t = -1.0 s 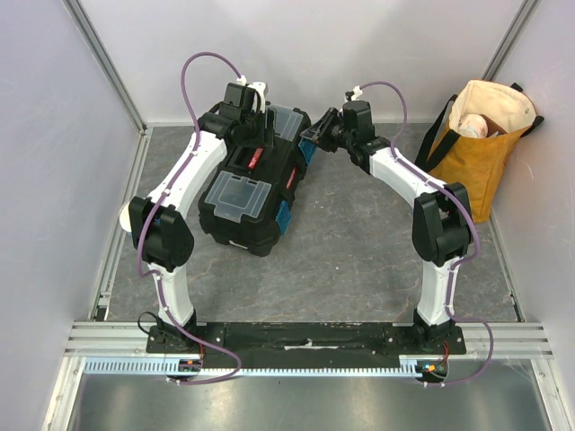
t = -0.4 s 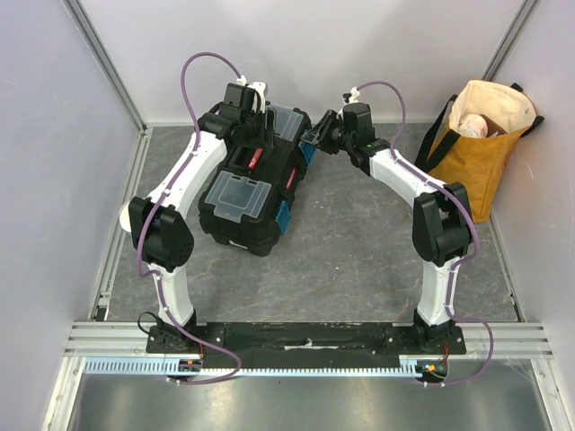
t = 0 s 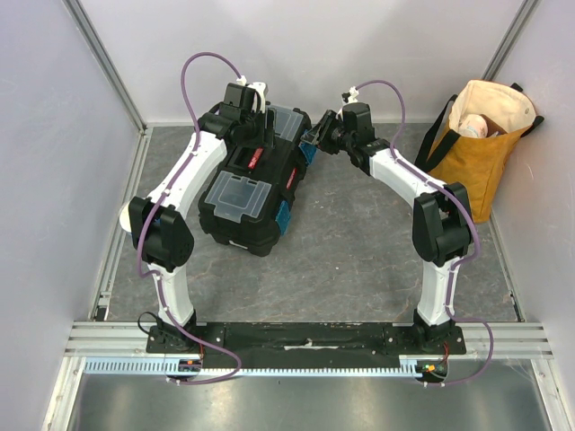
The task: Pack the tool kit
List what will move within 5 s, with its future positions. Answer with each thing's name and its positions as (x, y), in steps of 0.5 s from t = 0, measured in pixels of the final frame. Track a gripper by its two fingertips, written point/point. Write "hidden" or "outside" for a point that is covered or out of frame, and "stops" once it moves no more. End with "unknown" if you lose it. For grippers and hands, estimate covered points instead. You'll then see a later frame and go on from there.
robot's left gripper: (255, 142)/(275, 144) (255, 142)/(275, 144) (255, 143)/(275, 144) (255, 142)/(275, 144) (252, 137)/(274, 138) (205, 123)/(225, 116) (230, 144)/(241, 137) (238, 144)/(245, 137) (243, 143)/(248, 137) stops
robot's right gripper: (303, 140)/(309, 143) (303, 141)/(309, 144) (304, 153)/(311, 157) (304, 152)/(312, 156) (316, 145)/(325, 151) (338, 157)/(339, 157) (325, 171)/(325, 171) (321, 168)/(321, 168) (319, 169)/(319, 169) (317, 171)/(317, 171) (313, 168)/(313, 168)

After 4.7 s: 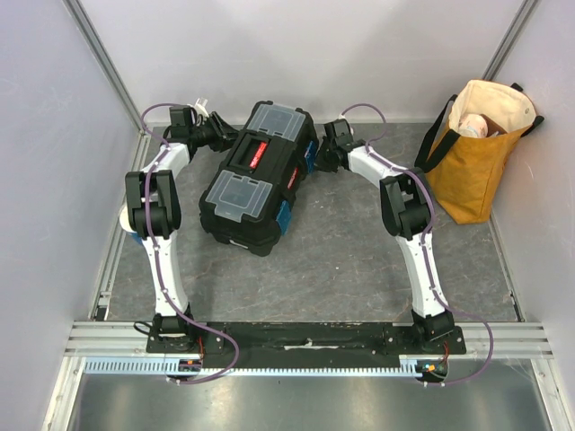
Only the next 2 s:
robot's left gripper: (245, 143)/(249, 139) (241, 143)/(246, 138) (204, 145)/(217, 134) (165, 158)/(191, 147) (163, 180)/(191, 171)
robot's right gripper: (312, 168)/(312, 168) (315, 168)/(315, 168) (358, 157)/(364, 159) (385, 154)/(415, 165) (402, 166)/(433, 180)

